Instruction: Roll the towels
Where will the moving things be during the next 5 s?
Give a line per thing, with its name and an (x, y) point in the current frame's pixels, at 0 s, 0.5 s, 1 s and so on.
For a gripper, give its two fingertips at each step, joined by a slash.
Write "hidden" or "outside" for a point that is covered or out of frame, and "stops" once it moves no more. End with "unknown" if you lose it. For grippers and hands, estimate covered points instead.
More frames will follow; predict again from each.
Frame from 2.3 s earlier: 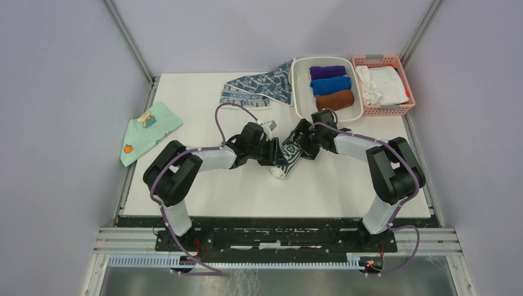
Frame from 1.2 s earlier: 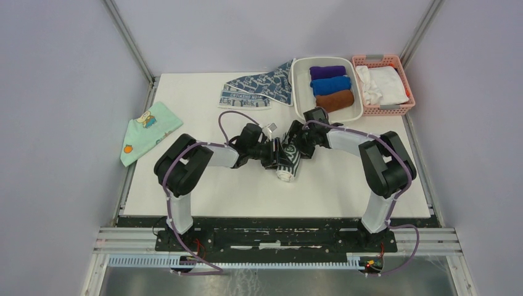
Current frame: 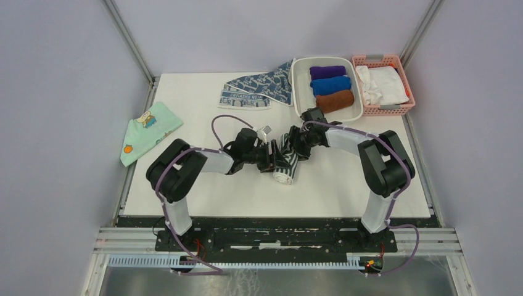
green and white striped towel: (286, 159) (304, 125) (330, 103) (332, 109) (334, 110) (334, 110) stops
robot's left gripper: (282, 170)/(291, 167) (242, 140)/(257, 136) (203, 133)/(224, 130) (202, 137)/(222, 133) stops
robot's right gripper: (280, 155)/(289, 159) (299, 119)/(307, 126) (333, 93)/(337, 103) (336, 99)/(340, 109) (337, 104)/(341, 113) (336, 104)/(339, 113) (336, 101)/(342, 115) (338, 96)/(345, 115) (345, 84)/(356, 103) (340, 81)/(350, 96) (340, 89)/(352, 103)

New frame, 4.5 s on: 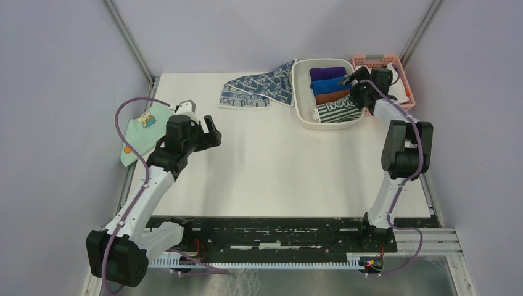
blue patterned towel: (261, 88) (261, 88) (261, 88) (261, 88) (261, 88) (257, 107) (259, 144) (260, 145) (258, 147) (246, 158) (243, 162)
robot's left gripper: (200, 138)/(220, 134) (200, 139)/(220, 135) (207, 138)/(226, 132) (221, 105)/(237, 98) (226, 99)/(234, 98) (228, 140)/(235, 139) (269, 172)/(283, 174) (274, 123)/(288, 127) (269, 123)/(280, 127) (244, 141)/(256, 143) (258, 123)/(270, 125)
robot's right gripper: (340, 83)/(350, 97) (340, 89)/(352, 103) (337, 82)/(350, 94) (313, 123)/(330, 130) (309, 136)/(326, 142) (304, 138)/(320, 143) (301, 144)/(318, 147) (307, 148)/(325, 151) (309, 151)/(328, 154) stops

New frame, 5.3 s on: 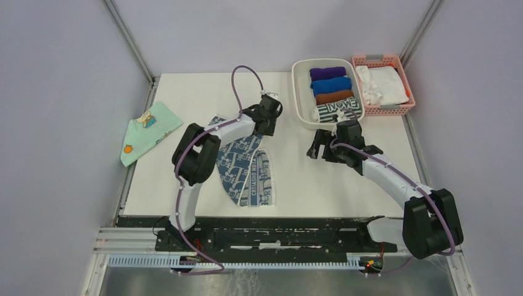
blue patterned towel: (243, 162) (243, 162) (243, 162) (244, 167) (249, 168) (262, 164) (270, 159) (270, 159) (270, 159) (272, 153) (267, 144)
robot's left gripper: (261, 129)/(270, 131) (262, 131)/(269, 133) (265, 130)/(265, 130) (252, 114)/(252, 114) (218, 124)/(218, 124) (207, 134)/(207, 134) (213, 150)/(213, 150) (212, 152)/(212, 152) (211, 154)/(211, 154) (207, 147)/(207, 147) (190, 127)/(190, 127)
robot's right gripper: (308, 153)/(326, 156) (307, 154)/(325, 157) (305, 156)/(323, 157) (284, 166)/(297, 162) (261, 175)/(269, 171) (296, 154)/(307, 154) (311, 166)/(322, 166) (317, 178)/(325, 179) (319, 183)/(324, 183) (331, 168)/(331, 168) (345, 145)/(345, 145)

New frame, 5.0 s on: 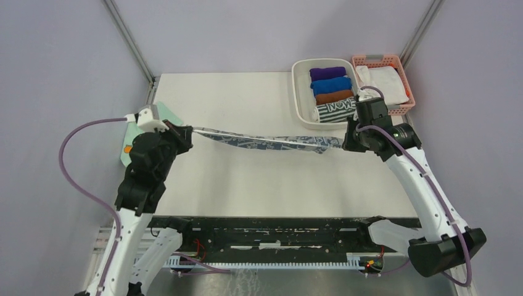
blue patterned towel: (267, 142) (259, 171) (270, 165) (273, 166) (275, 168) stops
robot's left gripper: (190, 126)/(190, 126) (184, 142)/(184, 142) (208, 142)/(208, 142) (208, 141)/(208, 141) (211, 173)/(211, 173) (214, 182)/(214, 182) (211, 173)/(211, 173) (213, 190)/(213, 189) (205, 175)/(212, 167) (216, 164)/(218, 162) (216, 166)/(217, 165)
robot's right gripper: (345, 145)/(345, 145) (344, 157)/(344, 157) (332, 143)/(332, 143) (336, 142)/(336, 142) (339, 166)/(339, 166) (339, 171)/(339, 171) (340, 166)/(340, 166) (339, 177)/(340, 177) (335, 160)/(345, 162) (326, 152)/(331, 153) (329, 153)/(335, 155)

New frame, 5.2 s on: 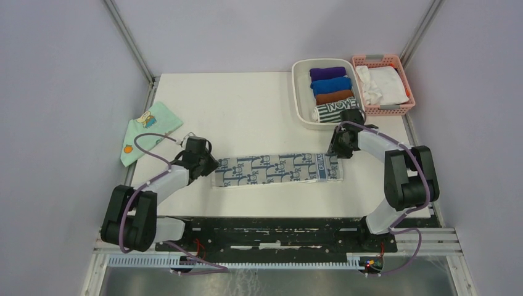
blue patterned towel: (277, 169) (278, 170) (279, 170) (280, 172) (280, 172) (284, 171) (300, 170) (292, 168) (285, 169) (279, 170) (279, 170)
robot's left gripper: (215, 166)/(218, 164) (214, 162)/(219, 158) (216, 176)/(219, 174) (212, 171)/(222, 164) (201, 149)/(217, 143) (197, 147)/(213, 142) (203, 150)/(219, 146) (222, 166)/(234, 161) (236, 169)/(242, 166) (243, 172)/(245, 171) (244, 172)/(246, 171)
robot's right gripper: (330, 153)/(338, 156) (329, 160)/(336, 162) (334, 174)/(343, 178) (338, 165)/(350, 170) (336, 170)/(347, 173) (338, 172)/(339, 172) (360, 169)/(360, 169) (335, 147)/(335, 147) (285, 153)/(285, 153) (260, 166)/(260, 166) (252, 171)/(255, 170)

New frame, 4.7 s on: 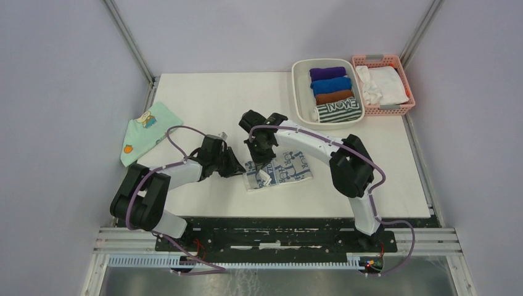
blue patterned towel: (279, 170) (279, 171) (279, 171) (279, 171) (276, 171) (271, 172) (265, 169) (259, 165) (259, 162) (260, 159) (260, 157)
robot's left gripper: (243, 172)/(245, 171) (241, 172)/(244, 171) (236, 166)/(244, 163) (255, 167)/(258, 167) (236, 173)/(242, 171) (242, 170)/(247, 168) (234, 161)/(238, 159) (232, 139)/(243, 136) (232, 159)/(239, 158) (235, 146)/(247, 144) (257, 170)/(265, 172)
robot's right gripper: (258, 169)/(258, 169) (247, 170)/(253, 168) (286, 157)/(293, 157) (297, 165)/(303, 166) (295, 163)/(300, 165) (286, 149)/(290, 151) (291, 166)/(294, 167) (283, 159)/(287, 160) (283, 164)/(286, 164) (284, 164)/(287, 164) (276, 165)/(278, 165)

